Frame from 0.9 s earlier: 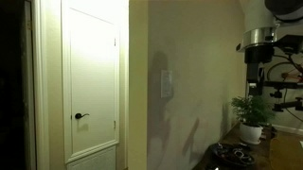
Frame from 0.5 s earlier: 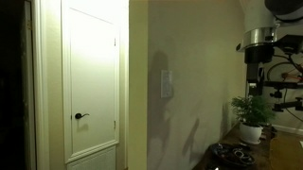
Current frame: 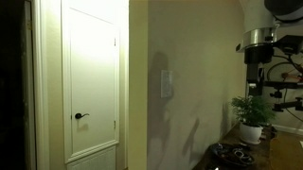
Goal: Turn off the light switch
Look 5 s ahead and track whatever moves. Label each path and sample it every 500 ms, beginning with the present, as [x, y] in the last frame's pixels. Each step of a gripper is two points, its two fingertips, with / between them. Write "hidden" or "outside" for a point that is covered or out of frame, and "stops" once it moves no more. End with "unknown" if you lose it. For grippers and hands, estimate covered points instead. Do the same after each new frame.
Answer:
gripper: [258, 96]/[253, 96] [252, 102]/[247, 103] [239, 114]/[233, 117] [239, 114]/[233, 118] [236, 115]/[230, 119] [220, 114]/[213, 118] [206, 108]/[197, 111] [191, 102]/[184, 102] [180, 96]/[179, 96] [174, 93]/[173, 93] [170, 90]/[169, 90]

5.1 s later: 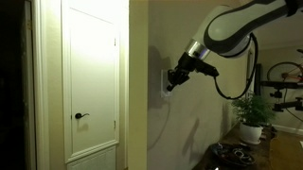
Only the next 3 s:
gripper: [169, 90]/[168, 90] [170, 91]/[169, 91] [193, 104]/[189, 104] [218, 119]/[210, 122] [222, 120]/[213, 124] stops

